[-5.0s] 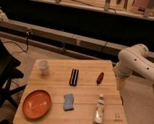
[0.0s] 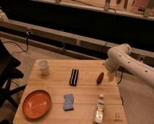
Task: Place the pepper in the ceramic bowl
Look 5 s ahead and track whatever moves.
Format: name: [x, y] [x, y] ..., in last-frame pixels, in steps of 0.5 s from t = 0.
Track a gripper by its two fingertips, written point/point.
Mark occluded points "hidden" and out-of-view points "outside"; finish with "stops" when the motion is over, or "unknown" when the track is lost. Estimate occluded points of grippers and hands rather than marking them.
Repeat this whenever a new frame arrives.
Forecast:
robot's right gripper: [110, 81]/[103, 67] [108, 80]/[102, 66] [108, 80]/[101, 67] [107, 80]/[99, 68] [106, 81]/[98, 69] [106, 82]/[97, 70] [105, 82]/[97, 70] [105, 82]/[96, 71] stops

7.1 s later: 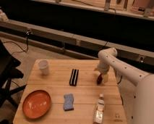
dark red pepper: [100, 78] [100, 78] [100, 78] [99, 78] [96, 77] [93, 77] [89, 76] [86, 76] [83, 77] [79, 79] [76, 80]
robot's right gripper: [105, 83]/[96, 73] [105, 84]/[96, 73] [104, 83]/[98, 76] [101, 79]/[100, 78] [97, 76]/[97, 76] [95, 75]/[95, 74] [91, 76]/[90, 75] [88, 77]/[87, 77] [85, 78]/[84, 77] [81, 78]/[80, 78] [78, 79]/[77, 78]

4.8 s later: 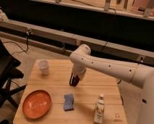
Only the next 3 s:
dark red pepper: [77, 80] [75, 80] [71, 81] [67, 83] [64, 85] [60, 87] [56, 90]
robot's right gripper: [79, 79]/[78, 78] [76, 79]/[75, 79] [73, 81]/[72, 80] [68, 82]/[67, 82] [65, 84]/[64, 84] [63, 85]/[62, 85] [58, 88]/[57, 87]

